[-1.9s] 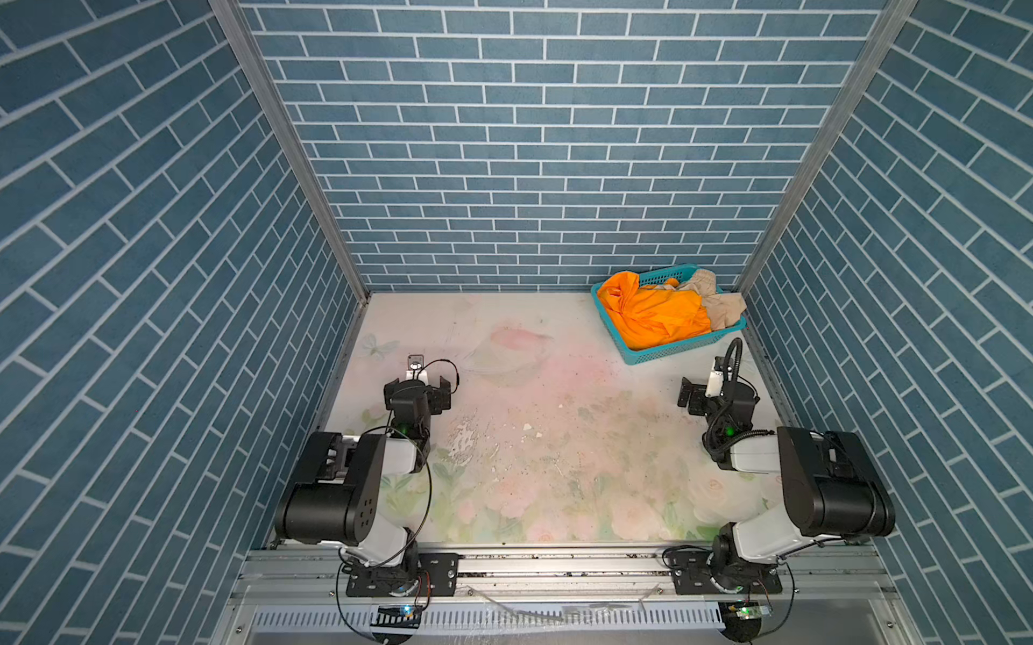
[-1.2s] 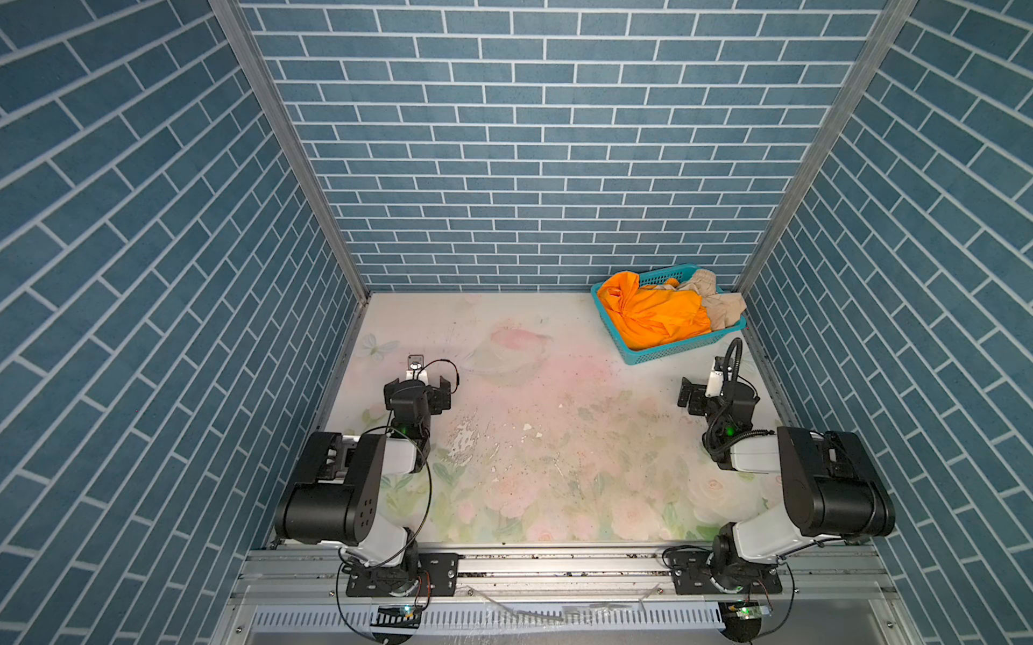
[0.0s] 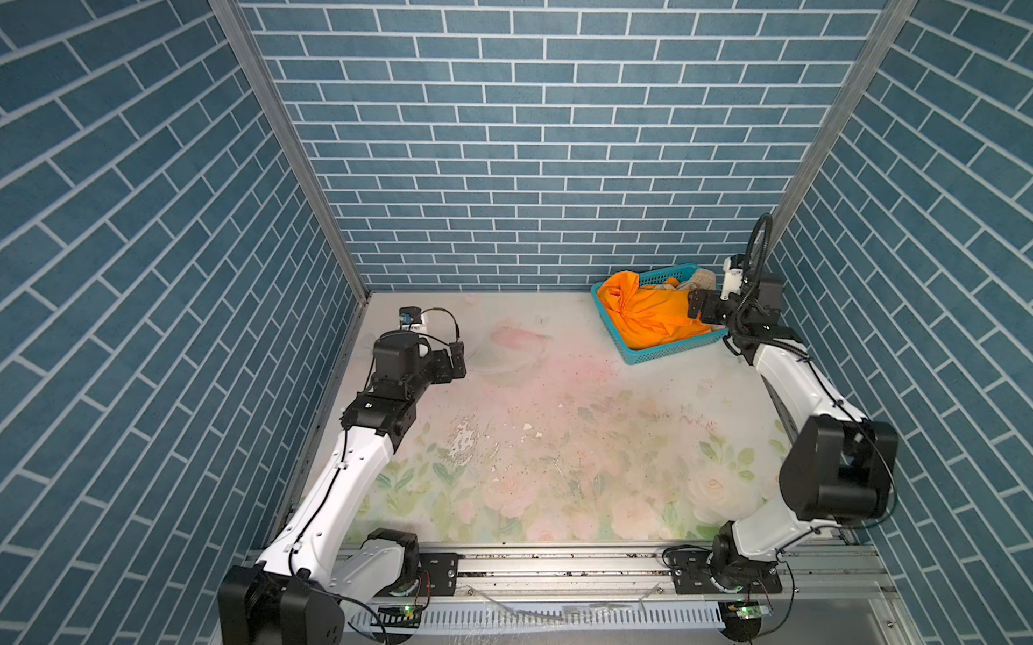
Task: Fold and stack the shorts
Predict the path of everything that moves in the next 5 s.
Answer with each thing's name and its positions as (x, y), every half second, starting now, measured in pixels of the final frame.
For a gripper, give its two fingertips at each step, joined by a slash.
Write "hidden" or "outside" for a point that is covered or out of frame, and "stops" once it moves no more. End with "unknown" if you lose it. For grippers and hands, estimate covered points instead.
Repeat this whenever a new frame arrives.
orange shorts: (650, 313) (649, 313) (623, 304) (586, 319) (568, 361) (568, 368) (562, 371) (546, 381) (529, 390) (494, 440) (491, 447)
beige shorts: (707, 300) (707, 300) hidden hidden (649, 287) stops
robot's left gripper: (418, 349)/(461, 345) (431, 372)/(472, 369) (427, 360)/(471, 358) (414, 341)/(461, 342) (421, 353)/(467, 356) (548, 358)/(581, 383) (587, 343)/(613, 371) (594, 344)/(595, 345) (526, 311)/(528, 313) (465, 371)/(503, 382) (547, 388)/(578, 423)
robot's right gripper: (690, 295)/(729, 298) (672, 307)/(686, 310) (651, 272)/(652, 272) (563, 267)/(563, 267) (507, 334)/(524, 320) (643, 305)/(675, 301) (670, 347)/(705, 345) (666, 350)/(701, 349) (647, 349)/(677, 344) (608, 393)/(634, 387) (607, 399)/(631, 397)

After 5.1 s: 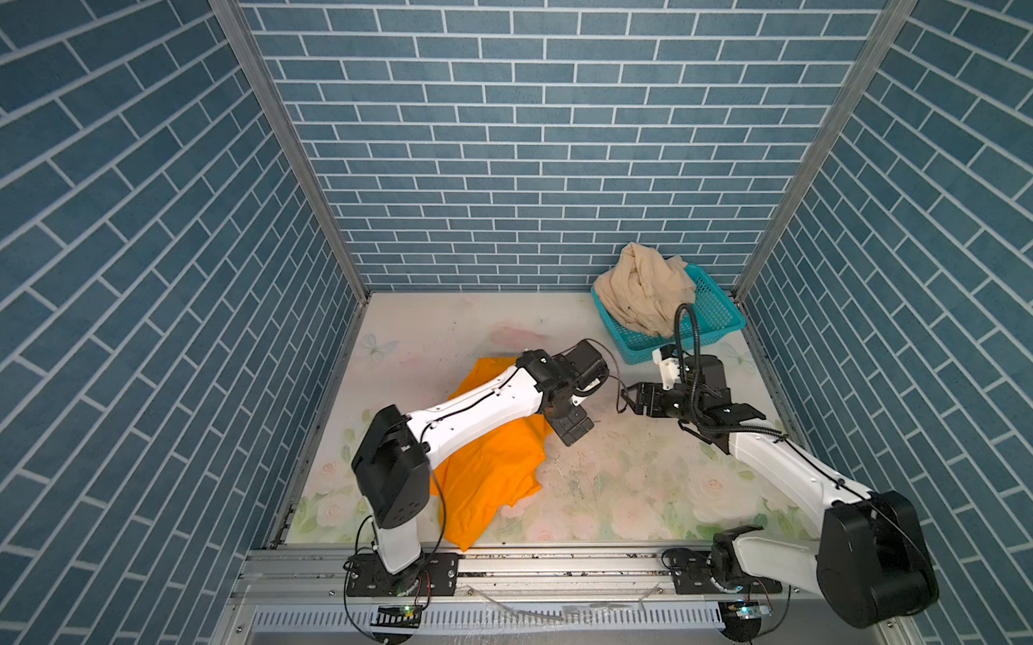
orange shorts: (491, 447) (491, 447) (496, 443) (516, 433) (544, 421) (555, 416) (555, 416) (555, 416) (555, 416) (555, 416) (550, 399)
robot's left gripper: (547, 397)/(575, 432) (542, 411)/(559, 439) (542, 406)/(543, 408) (589, 327)/(591, 328) (522, 362)/(524, 363) (499, 367)/(501, 368) (499, 370)/(501, 370) (477, 352)/(514, 364) (486, 355)/(517, 364) (507, 369)/(524, 374) (509, 336)/(511, 336)
robot's right gripper: (621, 393)/(645, 394) (654, 395)/(678, 403) (654, 397)/(678, 405) (654, 383)/(680, 385) (638, 393)/(662, 390) (590, 433)/(615, 415) (590, 426)/(604, 412) (598, 420)/(599, 419) (601, 423)/(602, 422) (603, 419)/(605, 418) (601, 382)/(602, 381)

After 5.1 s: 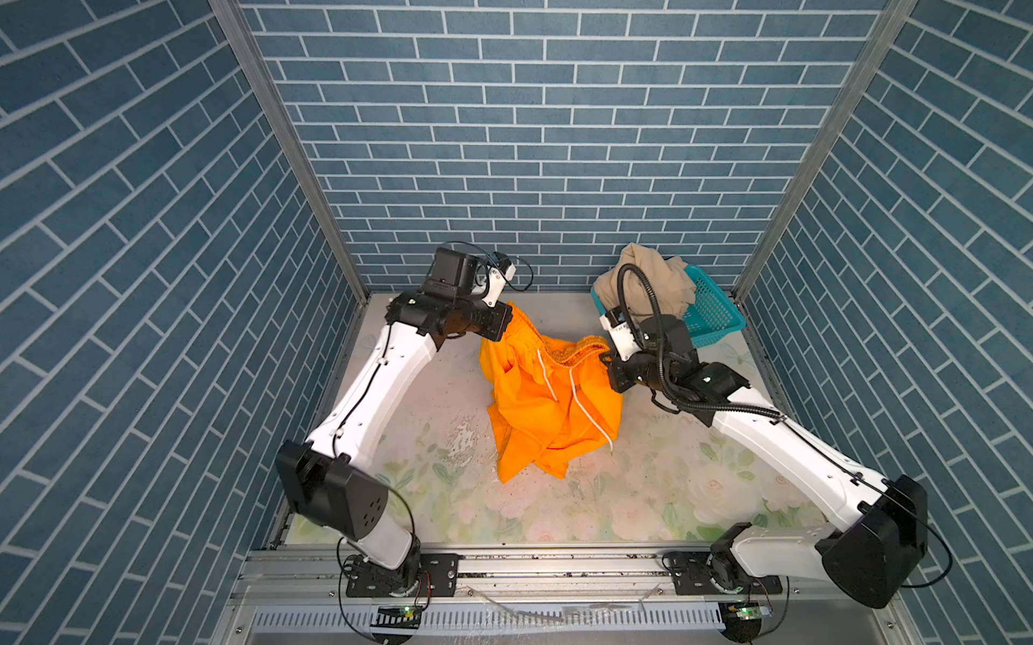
orange shorts: (549, 395) (531, 348) (516, 384) (510, 393) (501, 397) stops
beige shorts: (646, 290) (646, 290) (646, 290) (646, 290) (646, 290) (646, 290) (646, 290) (646, 290) (646, 290) (668, 298) (705, 320)
teal plastic basket: (667, 316) (667, 316) (667, 316) (667, 316) (667, 316) (667, 316) (667, 316) (667, 316) (667, 316) (678, 332) (694, 347)
robot's left gripper: (508, 317)/(510, 318) (457, 276)/(461, 278) (430, 292)/(433, 294) (437, 295)/(440, 295) (421, 305)/(427, 305) (394, 299)/(434, 298) (451, 372)/(490, 375) (451, 386)/(490, 386) (450, 387)/(489, 386) (451, 387)/(490, 386) (479, 404)/(516, 408)
robot's right gripper: (601, 357)/(603, 356) (618, 298)/(619, 296) (618, 317)/(619, 315) (575, 293)/(576, 291) (534, 307)/(540, 302) (559, 303)/(578, 289) (647, 342)/(672, 323) (651, 357)/(671, 334) (648, 362)/(667, 340) (633, 371)/(646, 358) (626, 363)/(631, 359)

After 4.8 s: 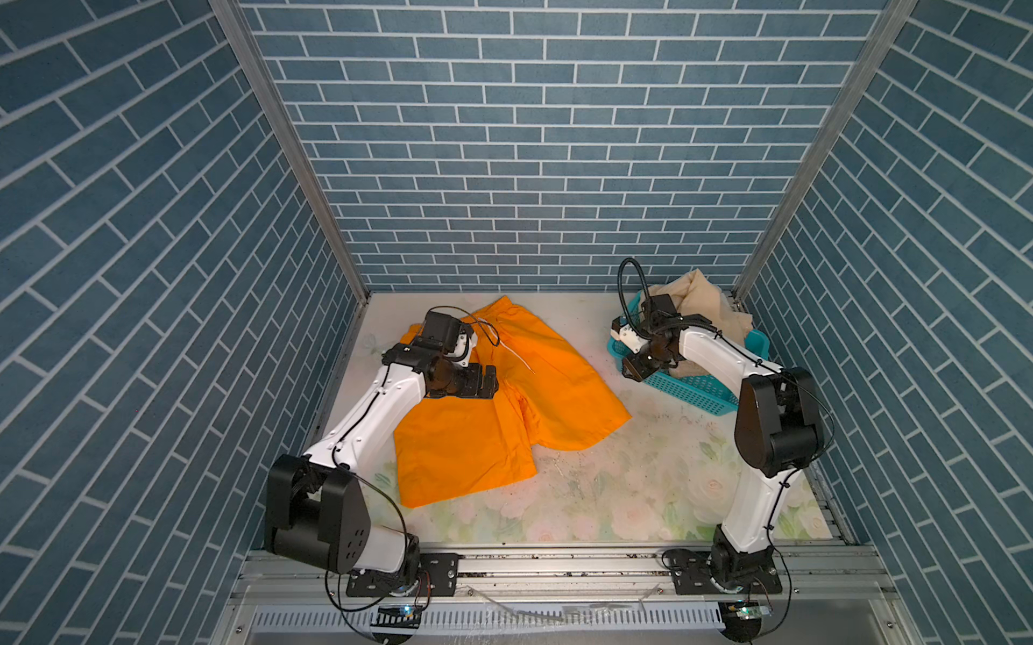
orange shorts: (497, 397) (497, 397) (497, 397) (497, 397) (497, 397) (497, 397) (497, 397) (506, 394) (519, 391) (528, 389) (528, 390)
beige shorts: (699, 319) (715, 322) (727, 322) stops
teal plastic basket: (689, 350) (702, 343) (712, 337) stops
robot's left gripper: (459, 387)/(498, 388) (489, 434)/(526, 440) (516, 449)/(552, 458) (533, 465)/(546, 468) (565, 452)/(566, 453) (526, 444)/(565, 453) (526, 472)/(536, 474) (546, 465)/(547, 465) (593, 408)/(621, 412) (430, 356)/(472, 347) (401, 372)/(437, 359)
robot's right gripper: (624, 374)/(636, 366) (629, 338)/(633, 336) (645, 313)/(657, 309) (643, 324)/(666, 319) (624, 411)/(649, 407) (610, 417)/(631, 413) (620, 407)/(620, 407) (626, 395)/(626, 395) (627, 353)/(641, 350) (611, 388)/(633, 382) (598, 429)/(619, 427)

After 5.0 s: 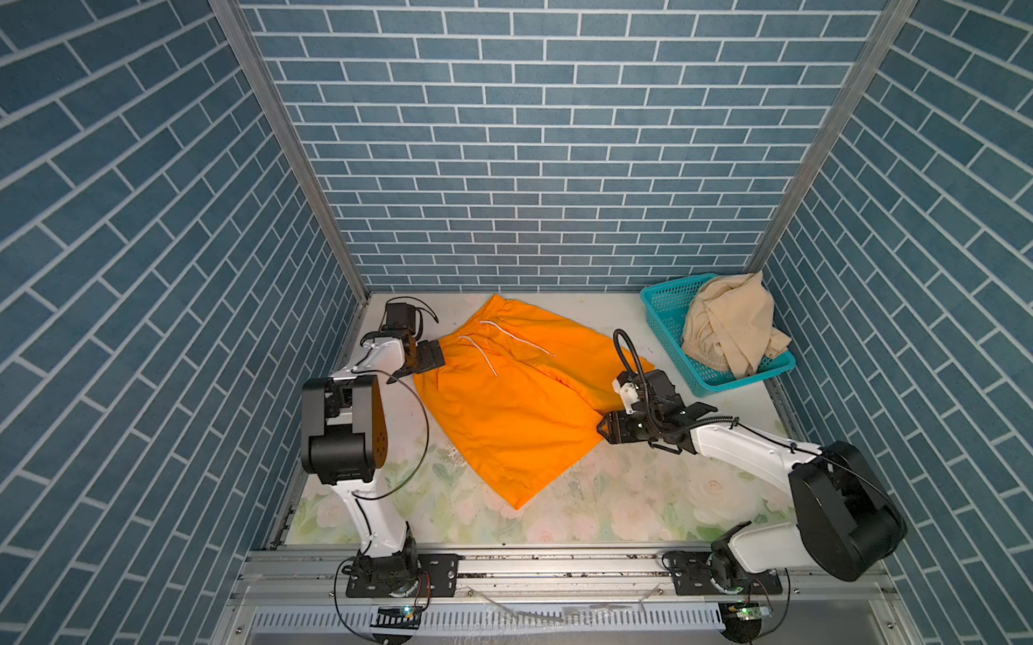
orange shorts: (528, 390) (528, 390) (521, 389) (521, 393) (521, 393) (521, 393) (509, 396) (489, 407) (489, 400) (486, 392) (483, 388)
robot's left gripper: (401, 372)/(437, 359) (408, 371)/(438, 360) (418, 383)/(419, 383) (392, 412)/(426, 390) (396, 405)/(424, 388) (404, 400)/(408, 398) (386, 402)/(387, 402) (363, 403)/(365, 403) (361, 390)/(363, 390) (371, 365)/(372, 365) (376, 360)/(384, 359)
robot's right gripper: (598, 429)/(619, 427) (598, 425)/(600, 425) (603, 405)/(604, 404) (598, 435)/(615, 424) (556, 505)/(569, 479) (558, 502)/(559, 501) (562, 512)/(562, 511) (576, 473)/(576, 471) (578, 382)/(579, 381) (572, 341)/(572, 340) (564, 340)/(564, 339)

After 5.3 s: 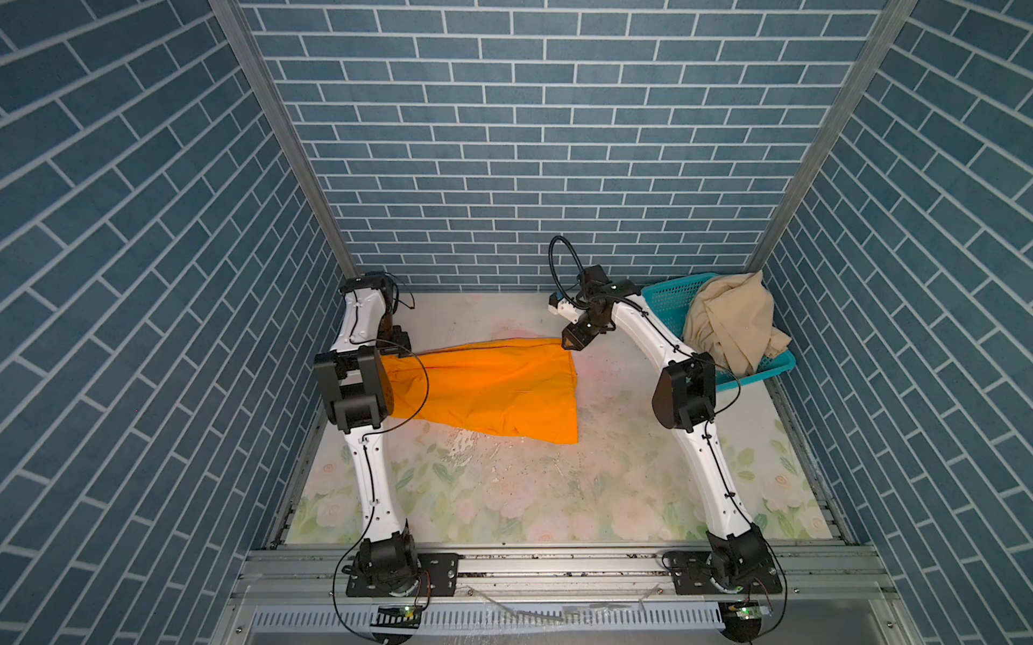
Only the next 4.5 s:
orange shorts: (481, 389) (481, 389) (481, 389) (485, 389) (539, 395) (552, 397) stops
robot's left gripper: (361, 364)/(398, 359) (346, 362)/(388, 349) (358, 400)/(395, 376) (349, 399)/(384, 370) (380, 408)/(413, 382) (421, 368)/(449, 351) (441, 369)/(466, 354) (458, 364)/(468, 359) (456, 364)/(459, 362) (442, 373)/(445, 372)
robot's right gripper: (563, 346)/(572, 337) (566, 351)/(584, 343) (565, 392)/(583, 390) (566, 392)/(567, 392) (633, 395)/(640, 397) (637, 380)/(654, 384) (626, 365)/(642, 368) (630, 364)/(631, 364) (638, 344)/(639, 344) (640, 325)/(641, 325)

